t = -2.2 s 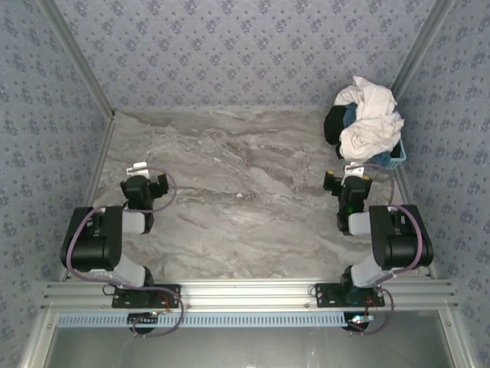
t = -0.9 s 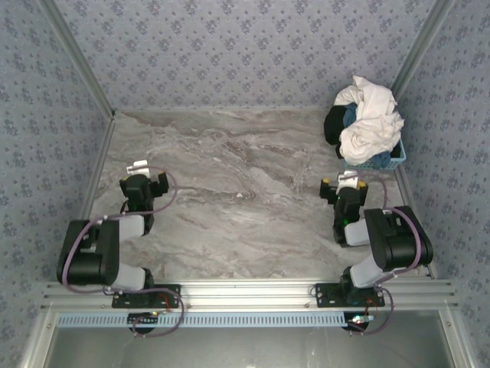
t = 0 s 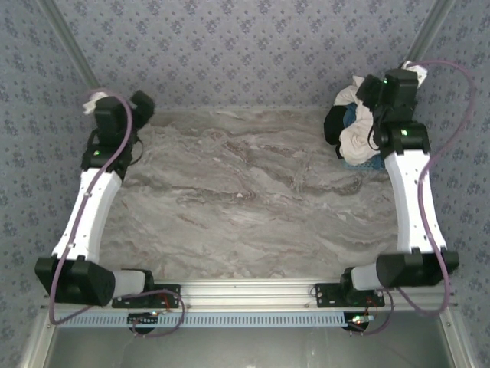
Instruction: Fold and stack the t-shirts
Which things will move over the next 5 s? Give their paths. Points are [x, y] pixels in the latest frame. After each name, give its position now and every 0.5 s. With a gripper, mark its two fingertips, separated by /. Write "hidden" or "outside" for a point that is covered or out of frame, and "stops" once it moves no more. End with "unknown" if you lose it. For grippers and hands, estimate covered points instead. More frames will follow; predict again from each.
white printed t-shirt: [368, 120] [368, 120] [368, 120] [367, 117] [338, 117] [268, 123] [236, 174] [239, 187] [248, 191] [249, 194] [235, 195]
robot's left gripper: [123, 120]/[142, 98] [211, 127]/[232, 121] [213, 129]/[234, 125] [213, 129]/[233, 126] [208, 135]/[229, 130] [162, 141]/[187, 130] [142, 172]/[164, 157] [173, 204]/[187, 188] [209, 225]/[222, 217] [219, 243]/[227, 241] [174, 211]/[174, 211]
robot's right gripper: [374, 83]/[398, 98] [368, 113]/[382, 130] [363, 122]/[367, 134] [369, 126]/[369, 127] [352, 45]/[353, 45] [251, 36]/[252, 36] [200, 155]/[200, 155] [246, 185]/[247, 185] [285, 225]/[285, 226] [292, 216]/[302, 219] [298, 183]/[307, 187]

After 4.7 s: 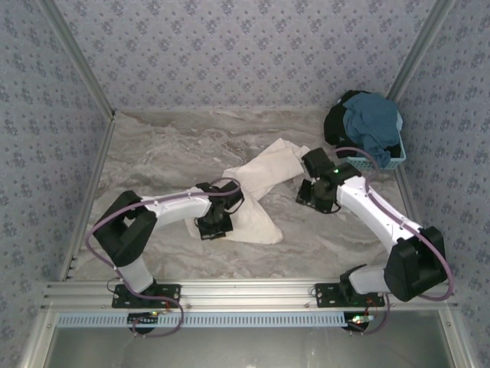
white printed t-shirt: [249, 195] [225, 195] [212, 192] [214, 192] [216, 191] [219, 190] [221, 186] [222, 179] [221, 154] [225, 145] [226, 114]
robot's left gripper: [217, 237]/[217, 237] [150, 204]/[150, 204] [130, 178]/[130, 178] [155, 176]/[155, 176] [158, 180]/[158, 180] [160, 180]/[160, 180] [162, 180]/[162, 180] [151, 158]/[151, 158] [113, 114]/[113, 114] [117, 75]/[117, 75] [115, 45]/[115, 45]
robot's right gripper: [301, 202]/[311, 206] [295, 180]/[303, 184] [293, 170]/[302, 176] [281, 157]/[291, 164] [282, 154]/[289, 162] [280, 152]/[286, 160] [283, 162]/[284, 163] [291, 124]/[291, 125] [326, 89]/[327, 90] [329, 74]/[330, 75] [313, 39]/[313, 39]

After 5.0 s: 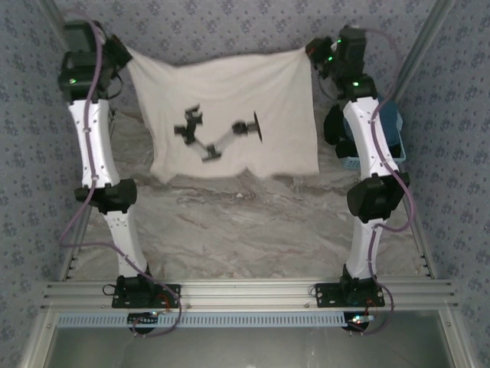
white printed t-shirt: [227, 116] [217, 96] [225, 157] [228, 170] [229, 172] [229, 176] [229, 179] [226, 168] stops
robot's left gripper: [119, 51]/[119, 51] [87, 37]/[87, 37] [170, 216]/[170, 216] [179, 235]/[179, 235] [169, 247]/[169, 247] [157, 204]/[162, 197] [170, 194]/[173, 190] [161, 173]/[165, 169] [182, 199]/[192, 194] [190, 207]/[200, 203] [200, 211]/[210, 208]
robot's right gripper: [309, 45]/[310, 45] [350, 30]/[350, 30] [311, 185]/[311, 185] [322, 204]/[322, 204] [331, 219]/[332, 219] [315, 190]/[320, 193] [296, 186]/[301, 189] [293, 164]/[301, 170] [276, 159]/[290, 167] [272, 164]/[286, 172] [273, 168]/[287, 176]

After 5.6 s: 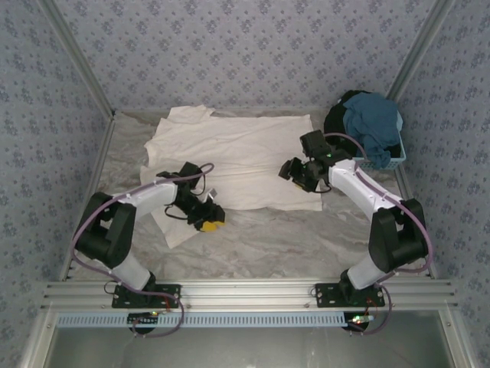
white printed t-shirt: [225, 167] [225, 168] [226, 169] [226, 169] [226, 171] [226, 172] [227, 176] [229, 187] [231, 187] [231, 178] [231, 173]
robot's left gripper: [216, 229]/[224, 225] [169, 242]/[174, 236] [167, 250]/[174, 241] [169, 243]/[169, 243] [165, 244]/[165, 244] [164, 245]/[164, 245] [163, 246]/[163, 246] [159, 256]/[159, 256] [160, 238]/[160, 238] [166, 194]/[166, 194] [161, 178]/[161, 178]
robot's right gripper: [283, 176]/[296, 184] [283, 185]/[295, 192] [283, 191]/[296, 198] [306, 198]/[318, 207] [321, 211]/[330, 220] [318, 213]/[325, 221] [322, 215]/[323, 216] [326, 239]/[326, 239] [327, 238]/[328, 239] [327, 218]/[327, 219] [328, 205]/[328, 206]

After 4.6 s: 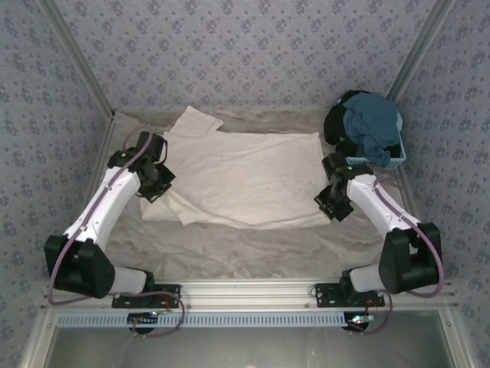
white printed t-shirt: [231, 176] [231, 172] [231, 170] [231, 169] [231, 168] [231, 168] [231, 168] [232, 168] [232, 178] [231, 192] [232, 194]
robot's left gripper: [164, 189]/[164, 189] [160, 176]/[160, 176] [160, 174]/[160, 174] [157, 164]/[157, 164] [161, 166]/[165, 164] [147, 203]/[156, 194] [148, 218]/[155, 208] [150, 206]/[150, 205] [140, 213]/[140, 213] [137, 237]/[141, 233] [163, 226]/[173, 214]
robot's right gripper: [327, 214]/[327, 215] [327, 201]/[328, 201] [323, 190]/[323, 190] [324, 185]/[324, 186] [321, 181]/[323, 183] [325, 187]/[336, 197] [319, 207]/[327, 215] [323, 208]/[324, 209] [329, 210]/[329, 211] [331, 233]/[336, 238] [301, 194]/[316, 204]

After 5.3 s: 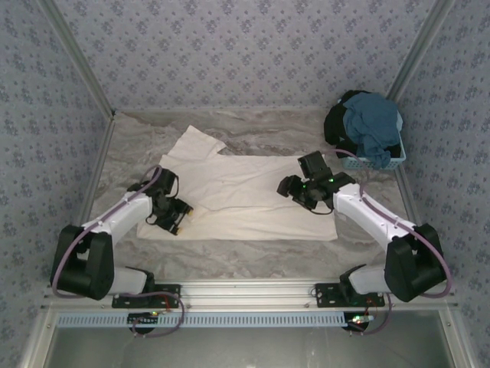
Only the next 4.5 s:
white printed t-shirt: [232, 195] [232, 195] [232, 195] [232, 195] [232, 195] [231, 196] [227, 200] [222, 204] stops
robot's left gripper: [181, 228]/[189, 216] [193, 217]/[193, 217] [203, 198]/[203, 198] [203, 198]/[214, 195] [182, 200]/[186, 198] [170, 215]/[173, 213] [153, 227]/[157, 223] [165, 146]/[172, 139] [171, 139]/[179, 132] [174, 142]/[180, 137]
robot's right gripper: [282, 191]/[296, 199] [280, 191]/[293, 198] [282, 191]/[294, 199] [283, 193]/[296, 201] [316, 208]/[322, 214] [321, 217]/[325, 220] [309, 227]/[316, 231] [290, 156]/[305, 162] [293, 149]/[308, 156] [295, 153]/[309, 160]

